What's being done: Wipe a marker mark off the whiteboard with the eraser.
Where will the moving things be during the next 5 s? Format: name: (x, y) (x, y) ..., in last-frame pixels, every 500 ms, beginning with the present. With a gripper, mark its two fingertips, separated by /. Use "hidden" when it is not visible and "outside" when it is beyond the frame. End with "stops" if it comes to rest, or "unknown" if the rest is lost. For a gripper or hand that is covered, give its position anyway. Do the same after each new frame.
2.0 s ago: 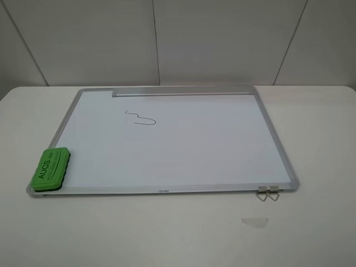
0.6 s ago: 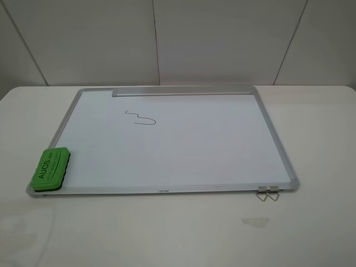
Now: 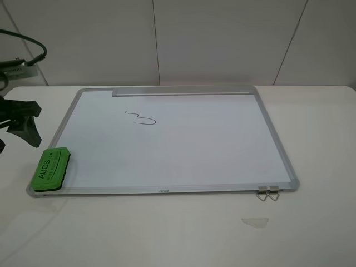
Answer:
green whiteboard eraser: (51, 169) (51, 169) (51, 169) (51, 169) (51, 169) (50, 169) (49, 161) (67, 126) (105, 87) (136, 103) (150, 124)
black robot gripper: (0, 153)/(37, 147) (12, 161)/(48, 155) (23, 168)/(58, 162) (33, 175)/(66, 168) (33, 176)/(66, 171) (34, 174)/(64, 170) (34, 166)/(64, 163) (52, 130)/(80, 130) (92, 88)/(117, 92) (124, 102)/(147, 108) (139, 121)/(160, 130)

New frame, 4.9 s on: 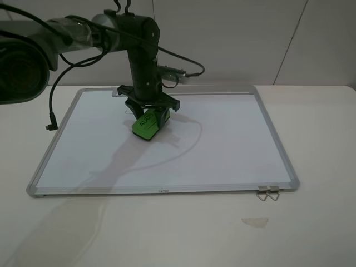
green whiteboard eraser: (151, 123) (150, 127) (126, 118) (119, 116) (142, 122) (142, 121) (123, 106) (102, 89) (80, 71) (53, 128) (31, 178)
black robot gripper: (140, 121)/(160, 129) (139, 124)/(159, 133) (114, 117)/(135, 124) (108, 117)/(129, 122) (131, 122)/(152, 128) (130, 121)/(152, 126) (111, 108)/(134, 111) (88, 92)/(114, 92) (66, 76)/(93, 74) (37, 134)/(69, 131) (13, 184)/(49, 181)

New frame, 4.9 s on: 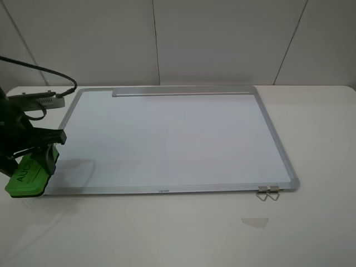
green whiteboard eraser: (33, 171) (36, 181) (48, 170) (53, 167) stops
black robot gripper: (14, 177)/(51, 175) (19, 186)/(53, 183) (32, 174)/(63, 171) (31, 165)/(63, 163) (18, 151)/(52, 150) (5, 137)/(41, 137) (0, 130)/(28, 130) outside outside outside outside

